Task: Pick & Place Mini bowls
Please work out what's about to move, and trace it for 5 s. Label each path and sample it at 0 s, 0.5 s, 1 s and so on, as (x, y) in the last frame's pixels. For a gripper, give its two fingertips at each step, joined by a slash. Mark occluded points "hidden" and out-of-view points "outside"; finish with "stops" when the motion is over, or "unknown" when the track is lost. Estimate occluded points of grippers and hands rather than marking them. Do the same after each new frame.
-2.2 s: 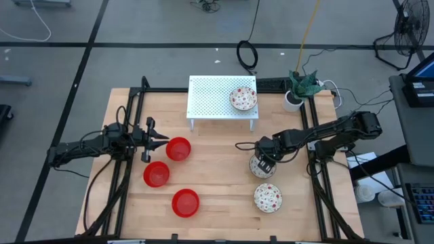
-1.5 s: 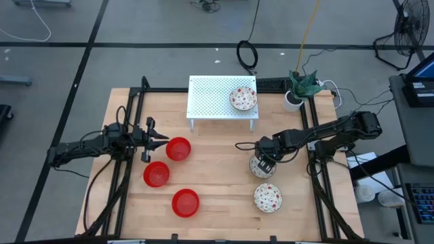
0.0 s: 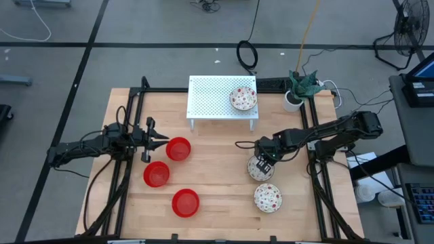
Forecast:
floral bowl with green exterior: (260, 167) (259, 167) (248, 166) (240, 164) (231, 164) (222, 165) (228, 175) (226, 174) (222, 169) (222, 168) (221, 156)
robot's right gripper: (268, 159)/(269, 158) (264, 157)/(264, 157) (251, 156)/(251, 156) (242, 151)/(242, 151) (232, 150)/(232, 150) (223, 149)/(223, 149) (227, 162)/(227, 162) (227, 161)/(227, 161) (221, 138)/(221, 138) (221, 142)/(221, 142) (224, 144)/(224, 144)

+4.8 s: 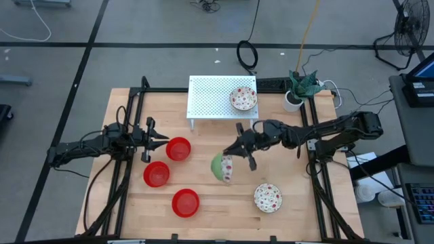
floral bowl with green exterior: (222, 167) (219, 138) (217, 110) (214, 81) (226, 68) (237, 74) (240, 81) (242, 88) (244, 93) stops
robot's right gripper: (224, 150)/(224, 150) (223, 129)/(223, 129) (228, 91)/(228, 91) (222, 66)/(222, 66) (234, 60)/(234, 60) (245, 68)/(245, 68) (250, 79)/(250, 79) (251, 87)/(251, 87) stops

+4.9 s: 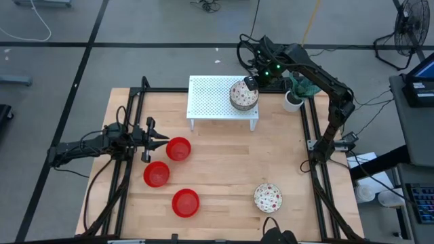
robot's right gripper: (253, 89)/(253, 89) (253, 90)/(253, 90) (251, 92)/(251, 92) (250, 94)/(251, 94) (248, 93)/(250, 93) (250, 91)/(253, 90) (254, 93)/(257, 91) (257, 128)/(259, 126) (256, 167)/(257, 163) (255, 196)/(252, 191) (258, 198)/(258, 195)

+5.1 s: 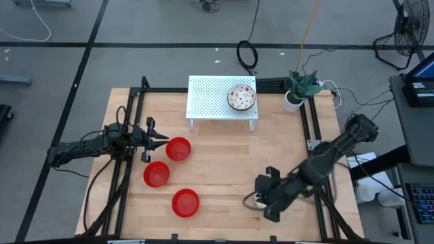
robot's right gripper: (257, 201)/(257, 198) (273, 189)/(274, 186) (271, 186)/(273, 179) (271, 187)/(273, 180) (268, 192)/(270, 185) stops

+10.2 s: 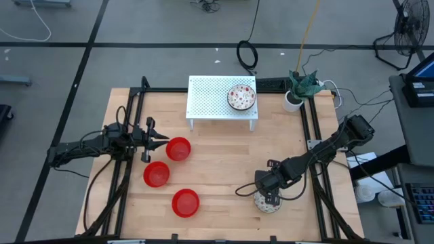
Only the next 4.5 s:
floral bowl with green exterior: (268, 198) (268, 198) (267, 200) (265, 202) (264, 204) (248, 191) (228, 175) (211, 148) (200, 104) (223, 69)
robot's right gripper: (266, 189)/(266, 185) (267, 188)/(267, 185) (267, 188)/(267, 187) (267, 187)/(267, 187) (265, 188)/(265, 187) (247, 180)/(247, 179) (227, 163)/(227, 163) (218, 140)/(218, 140) (208, 90)/(208, 90) (234, 60)/(234, 60)

